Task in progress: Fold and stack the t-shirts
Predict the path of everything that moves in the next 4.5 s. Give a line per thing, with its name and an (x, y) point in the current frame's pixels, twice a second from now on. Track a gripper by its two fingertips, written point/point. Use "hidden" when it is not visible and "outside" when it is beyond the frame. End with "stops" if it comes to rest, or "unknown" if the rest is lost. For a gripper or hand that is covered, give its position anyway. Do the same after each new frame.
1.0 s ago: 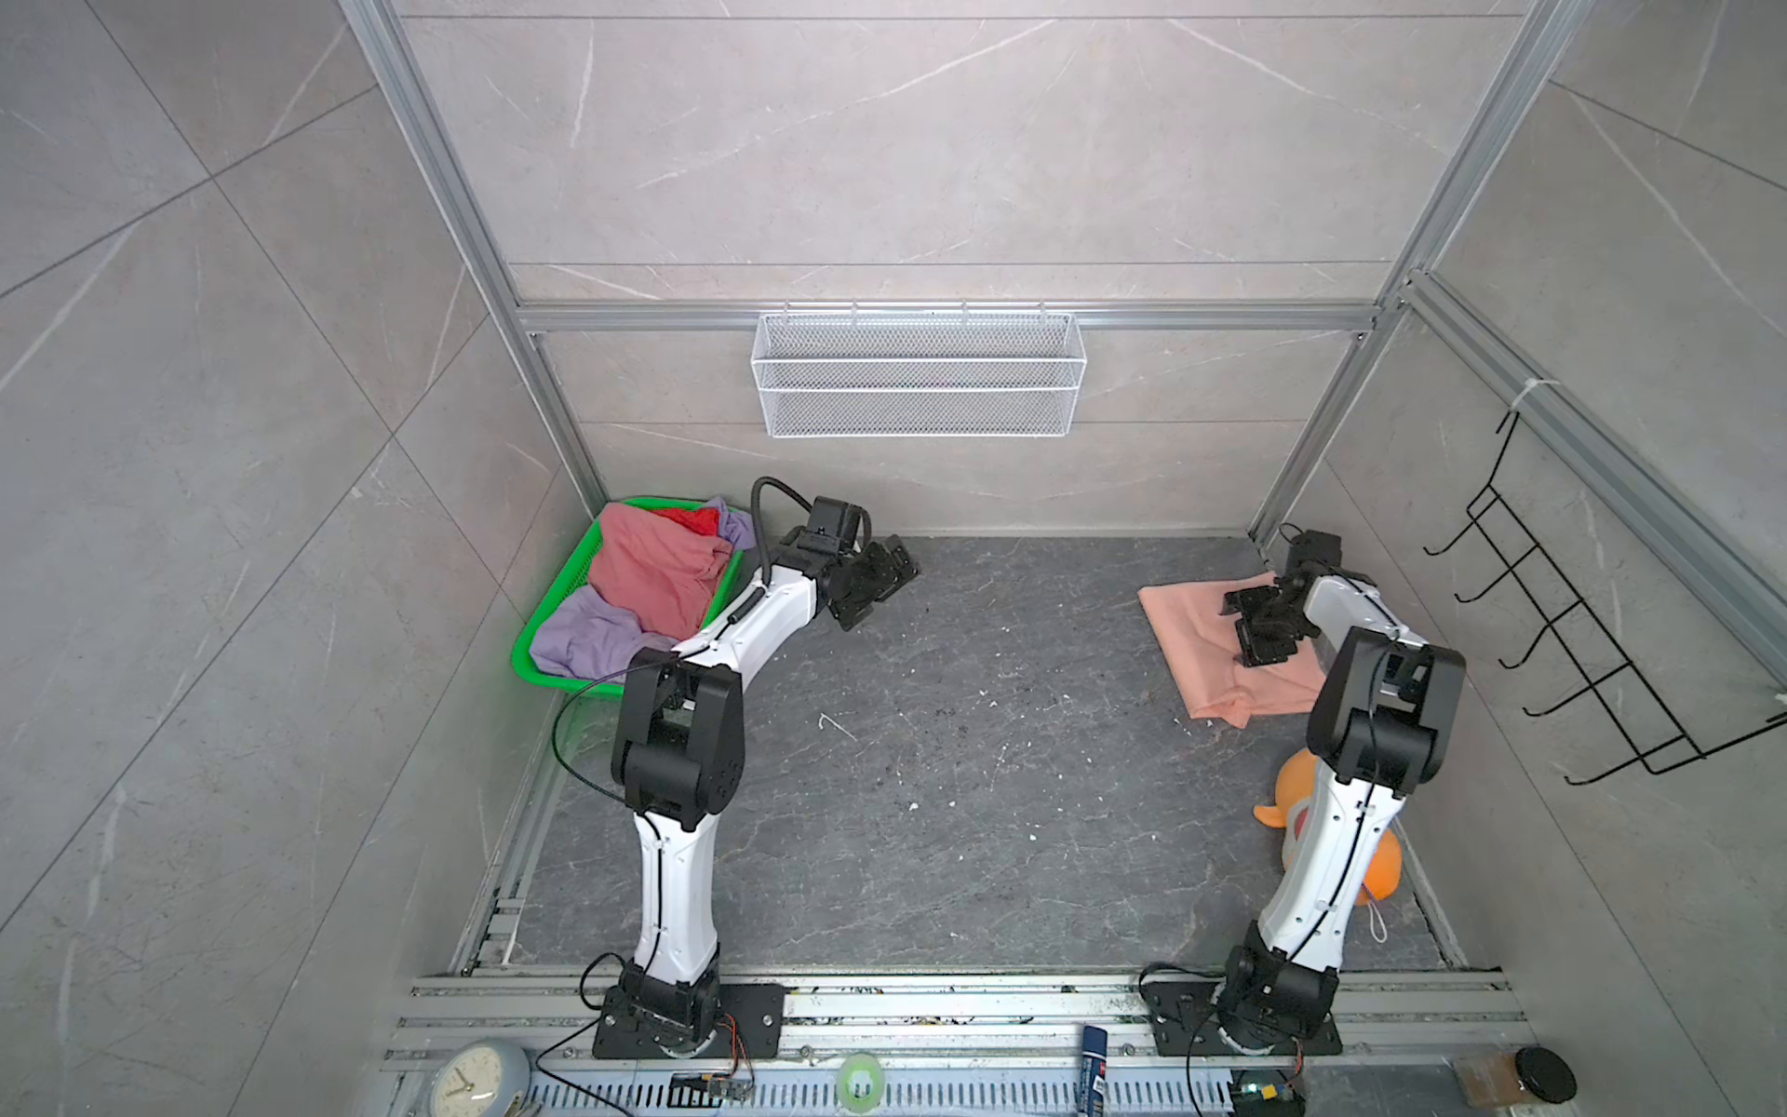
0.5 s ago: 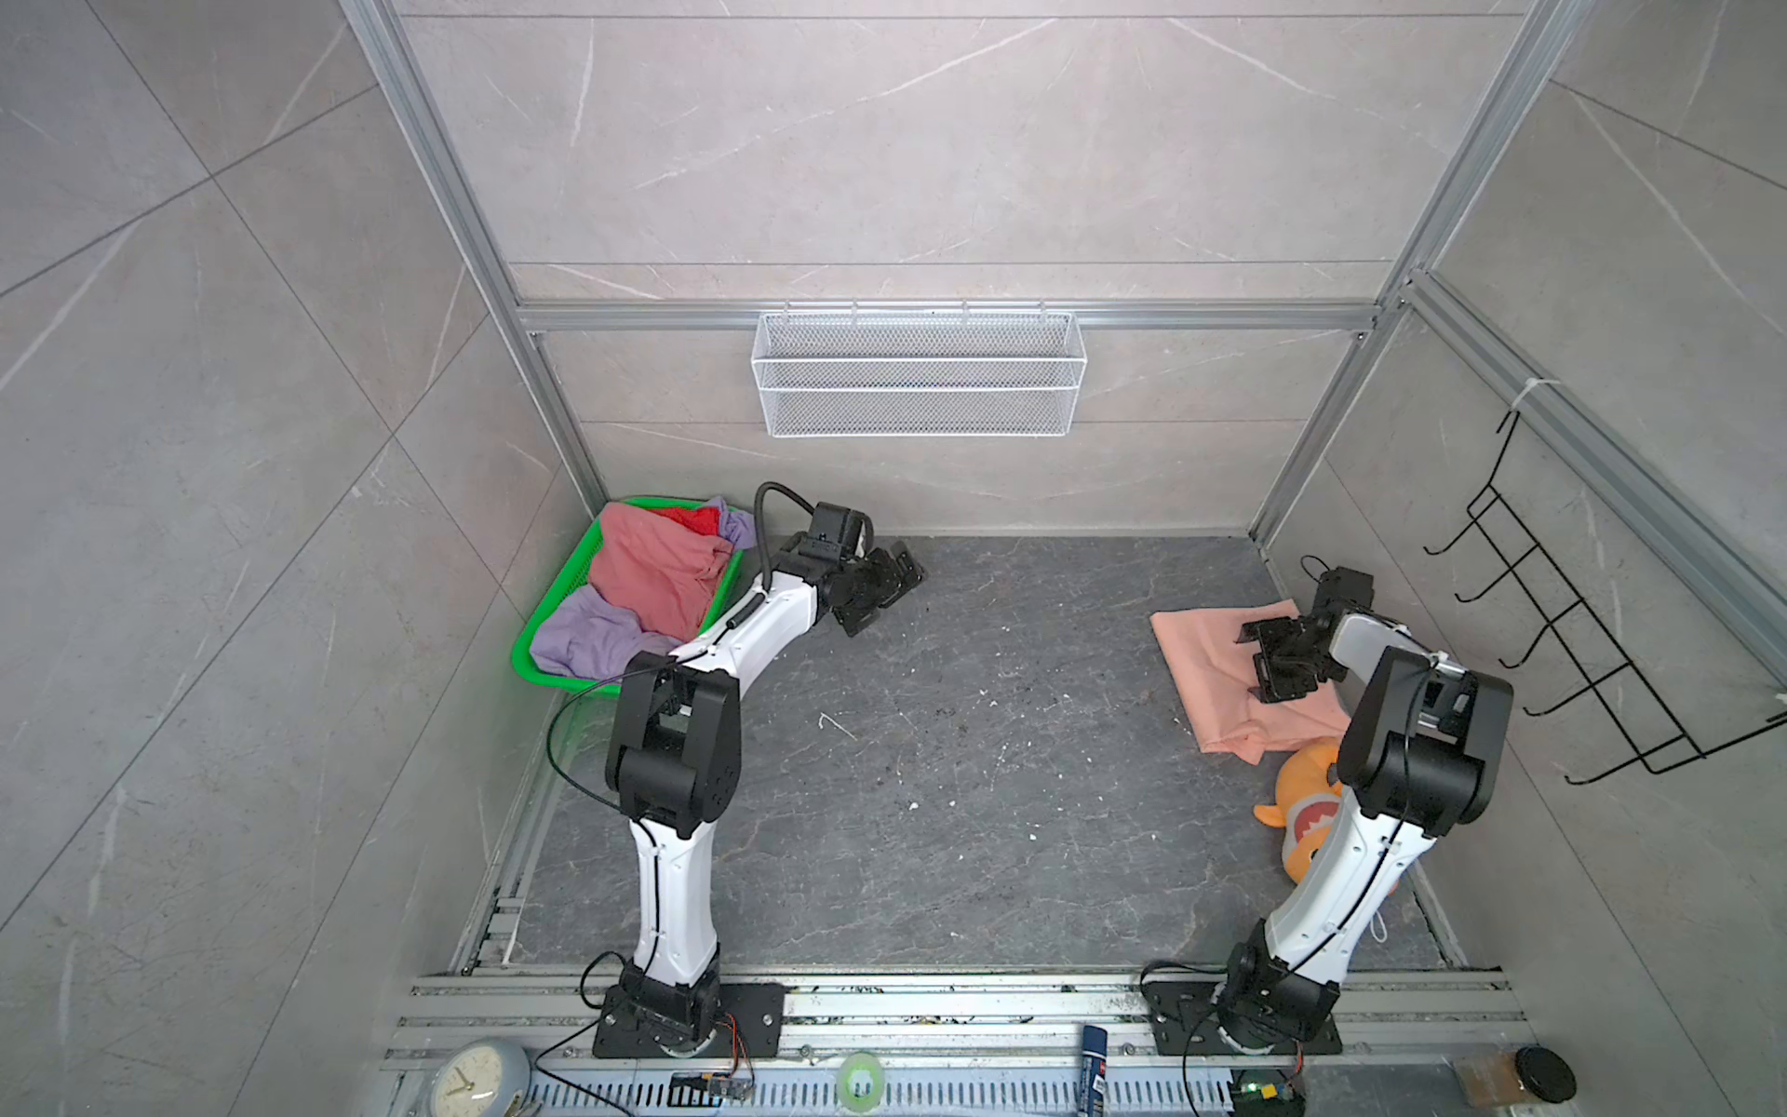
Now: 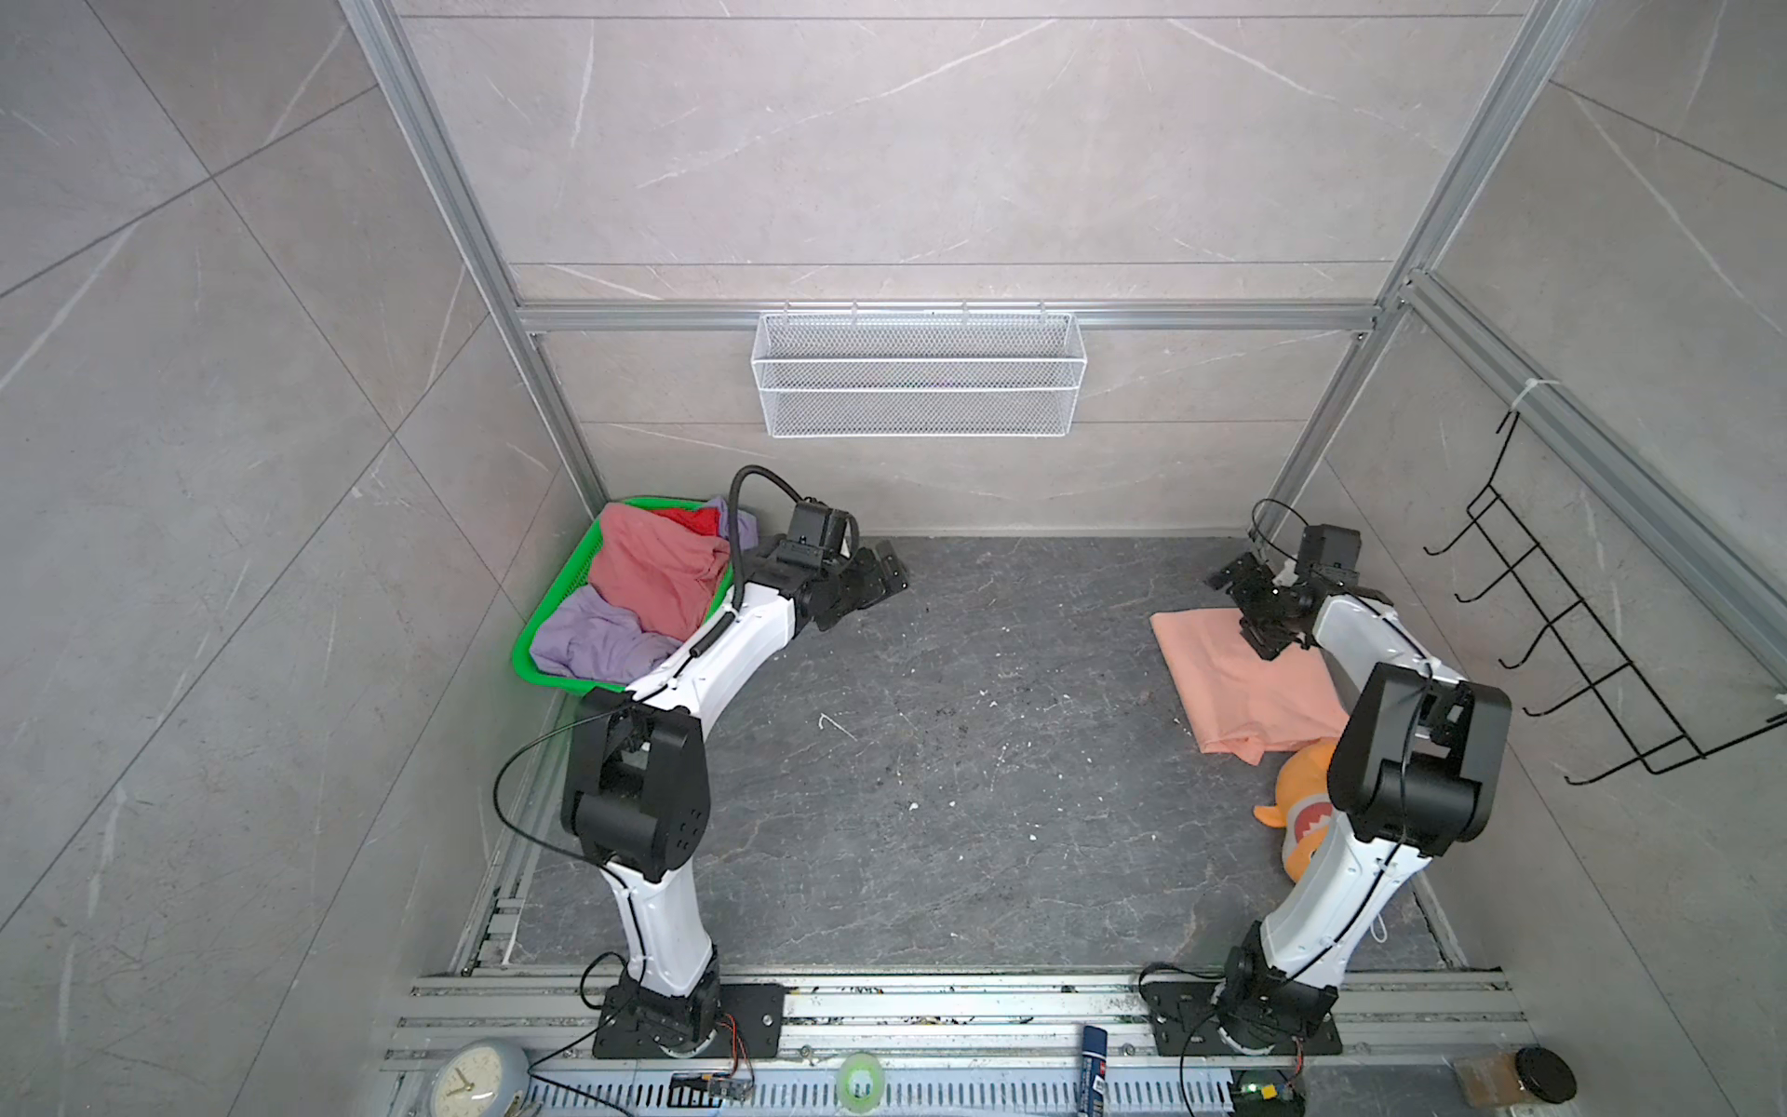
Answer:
left gripper: (905, 584)/(888, 547) (785, 634)/(773, 598) (745, 708)/(739, 677) (740, 732)/(734, 701) stops
right gripper: (1212, 584)/(1248, 556) (1097, 645)/(1108, 606) (1083, 680)/(1094, 646) (1102, 693)/(1111, 659) (1125, 698)/(1134, 665) (1127, 712)/(1134, 678) (1123, 723)/(1129, 689) stops

